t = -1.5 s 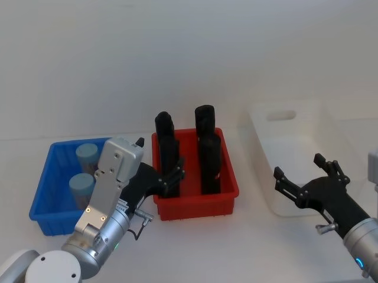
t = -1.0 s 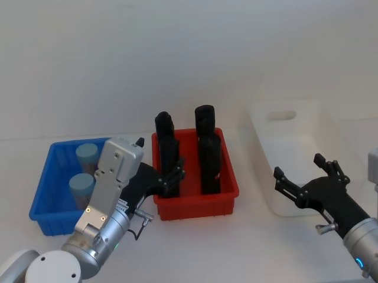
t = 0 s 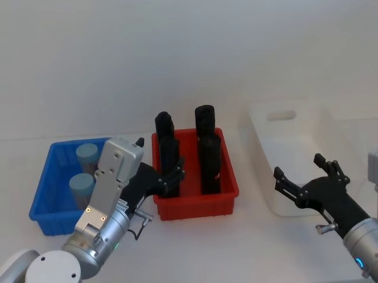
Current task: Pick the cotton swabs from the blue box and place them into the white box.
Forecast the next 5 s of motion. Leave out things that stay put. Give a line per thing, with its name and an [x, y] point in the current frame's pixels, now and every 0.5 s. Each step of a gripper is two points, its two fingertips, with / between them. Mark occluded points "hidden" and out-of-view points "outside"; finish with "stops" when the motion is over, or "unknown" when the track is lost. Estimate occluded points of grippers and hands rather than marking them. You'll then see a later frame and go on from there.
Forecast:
cotton swab jar with blue lid: [84, 192] [84, 192] [84, 192] [84, 192] [84, 192] [84, 192] [84, 191] [84, 191] [84, 191] [90, 173] [100, 154]
left gripper: [141, 141]/[181, 160] [134, 141]/[174, 160] [127, 141]/[167, 160] [117, 143]/[157, 161] [95, 152]/[133, 165] [73, 160]/[109, 168] [69, 166]/[101, 172] [69, 172]/[97, 176] [70, 175]/[95, 179] [76, 154]/[100, 159] [89, 131]/[113, 140]

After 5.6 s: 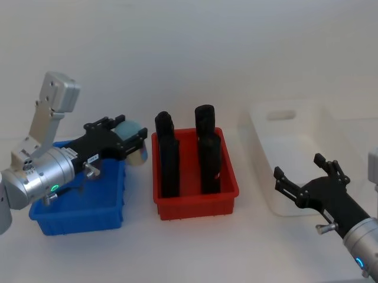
cotton swab jar with blue lid: [131, 143] [168, 139] [201, 140] [217, 142] [219, 142] stops
left gripper: [122, 119]/[144, 133] [162, 112]/[180, 130] [199, 110]/[211, 134] [214, 111]/[228, 135] [217, 111]/[231, 135] [220, 111]/[233, 136] stops
right gripper: [278, 171]/[318, 157] [278, 171]/[318, 157] [278, 171]/[318, 157] [269, 175]/[309, 158] [256, 175]/[294, 152] [243, 175]/[279, 146] [234, 172]/[267, 141] [223, 171]/[254, 139] [217, 165]/[247, 136] [214, 160]/[239, 139] [213, 159]/[237, 140]

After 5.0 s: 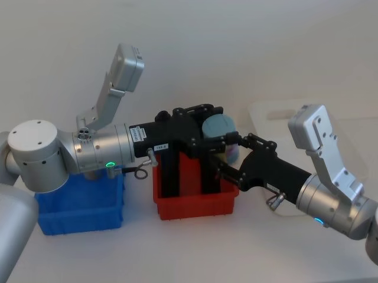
cotton swab jar with blue lid: [221, 141] [224, 139] [249, 130] [289, 119] [315, 122] [313, 132] [309, 136] [309, 186] [311, 186] stops
right gripper: [213, 159]/[237, 140] [216, 158]/[240, 137] [240, 147]/[266, 130] [277, 135]/[305, 122] [301, 134]/[329, 126] [301, 143]/[327, 137] [298, 146]/[322, 141] [293, 147]/[327, 138] [295, 138]/[332, 128] [296, 132]/[334, 122] [297, 130]/[335, 120]

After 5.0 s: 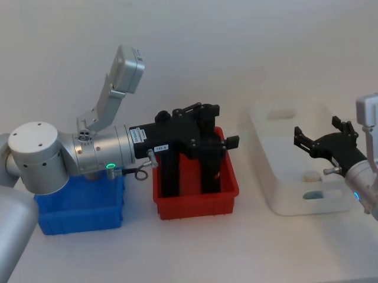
left gripper: [216, 110]/[236, 141] [206, 116]/[231, 146] [194, 122]/[223, 150] [179, 128]/[211, 155] [162, 135]/[200, 158] [148, 140]/[188, 160] [141, 141]/[182, 160] stops
right gripper: [297, 130]/[335, 120] [291, 143]/[330, 132] [283, 158]/[324, 146] [279, 167]/[320, 154] [278, 171]/[318, 157] [278, 171]/[318, 157] [278, 171]/[318, 157] [276, 172]/[316, 158] [274, 174]/[313, 160] [256, 170]/[292, 154] [232, 168]/[264, 148]

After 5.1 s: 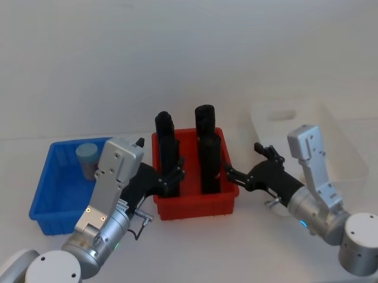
black folded umbrella: [210, 165] [209, 164] [209, 164] [208, 162] [212, 147] [225, 125] [251, 121] [276, 117] [299, 115] [308, 118] [309, 124]
right gripper: [227, 167]/[258, 147] [216, 163]/[243, 146] [204, 159]/[228, 146] [196, 153]/[218, 143] [201, 137]/[224, 127] [216, 115]/[239, 106] [241, 108]/[267, 102] [267, 101]/[295, 98] [289, 95]/[319, 96] [297, 98]/[327, 98] [298, 99]/[329, 99]

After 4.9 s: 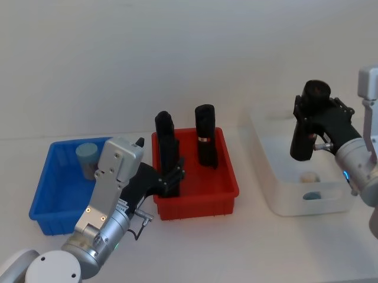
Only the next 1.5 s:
cotton swab jar with blue lid: [311, 186] [316, 186] [320, 187] [324, 187]
black folded umbrella: [309, 120] [306, 137] [302, 154] [299, 167]
right gripper: [298, 99]/[329, 100] [296, 101]/[330, 98] [293, 102]/[331, 97] [291, 103]/[332, 96]

